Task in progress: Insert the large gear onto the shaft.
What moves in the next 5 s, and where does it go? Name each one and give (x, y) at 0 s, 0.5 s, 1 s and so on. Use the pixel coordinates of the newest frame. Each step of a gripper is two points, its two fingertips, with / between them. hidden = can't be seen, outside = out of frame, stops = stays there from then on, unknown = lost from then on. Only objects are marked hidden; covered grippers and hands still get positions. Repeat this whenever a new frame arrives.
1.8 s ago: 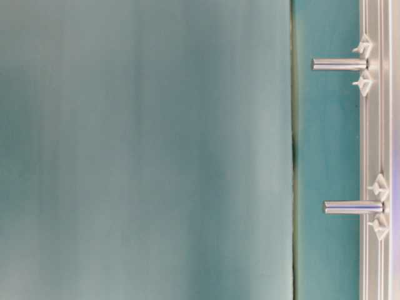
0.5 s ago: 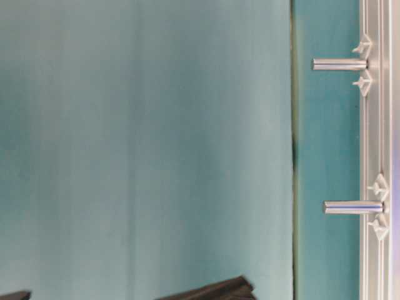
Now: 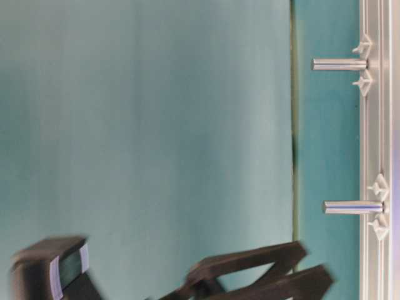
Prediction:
large blue gear: hidden hidden hidden hidden hidden hidden hidden hidden hidden (396, 193) (304, 143)
black robot gripper: (303, 249)/(329, 274) outside outside outside outside outside outside outside outside (384, 212)/(396, 233) (291, 152)/(302, 163)

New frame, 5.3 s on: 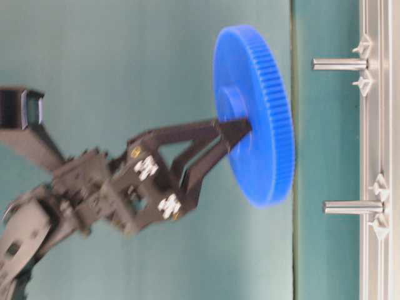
large blue gear: (254, 116) (289, 66) (312, 53) (316, 52) (316, 54) (316, 56) (316, 59) (315, 64) (314, 64) (317, 63) (331, 64)
black robot gripper: (239, 119)/(250, 125) (277, 71)/(287, 71) (299, 54)/(310, 52) (303, 51)/(314, 49) (303, 53)/(313, 51) (302, 54)/(312, 53) (302, 57)/(312, 56) (302, 63)/(312, 62) stops

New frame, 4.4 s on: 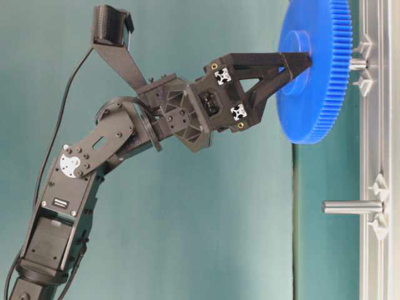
large blue gear: (314, 63) (329, 64) (343, 64) (357, 65) stops
black robot gripper: (301, 61)/(311, 59) (300, 63)/(309, 62) (299, 65)/(307, 64) (298, 67)/(306, 67) (226, 78)/(235, 78) (183, 123)/(190, 124) (153, 176)/(157, 179) (147, 213)/(150, 222) (146, 245)/(149, 262) (146, 271)/(149, 293) outside

